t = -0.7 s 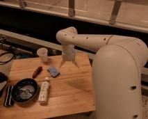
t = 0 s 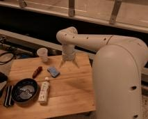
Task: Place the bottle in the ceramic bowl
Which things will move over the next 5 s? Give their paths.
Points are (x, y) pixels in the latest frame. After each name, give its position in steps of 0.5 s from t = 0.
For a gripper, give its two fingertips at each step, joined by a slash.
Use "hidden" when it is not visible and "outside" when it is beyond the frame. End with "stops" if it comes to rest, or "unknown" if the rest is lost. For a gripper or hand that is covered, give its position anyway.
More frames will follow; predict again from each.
robot's right gripper: (62, 68)/(78, 68) (62, 68)/(78, 68) (62, 68)/(78, 68) (60, 69)/(77, 69) (59, 70)/(75, 70) (57, 71)/(74, 70) (55, 72)/(72, 71) (52, 74)/(69, 72) (50, 76)/(66, 74) (48, 77)/(65, 76) (47, 79)/(64, 77)

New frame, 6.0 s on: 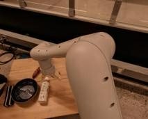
white-labeled plastic bottle: (44, 91) (44, 91) (44, 91) (45, 91) (45, 91) (46, 91) (47, 91) (47, 91) (47, 90) (47, 90) (47, 89)
robot's right gripper: (44, 82)/(61, 81) (44, 81)/(61, 81) (44, 83)/(60, 83) (43, 83)/(59, 84) (41, 85)/(57, 84) (40, 88)/(57, 86) (42, 88)/(55, 87) (42, 88)/(55, 87) (45, 87)/(51, 87) (42, 89)/(55, 88) (45, 89)/(50, 88)

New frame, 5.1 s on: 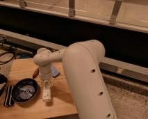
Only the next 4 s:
white-labeled plastic bottle: (47, 89) (44, 88) (41, 86) (37, 87) (33, 89) (30, 91) (30, 91) (30, 93) (29, 93)
robot's right gripper: (46, 87)/(49, 87) (46, 86)/(47, 86) (42, 84)/(44, 84) (36, 84)/(37, 84) (31, 86)/(32, 86) (27, 89)/(32, 87) (21, 90)/(38, 85) (18, 91)/(39, 84) (18, 91)/(38, 84)

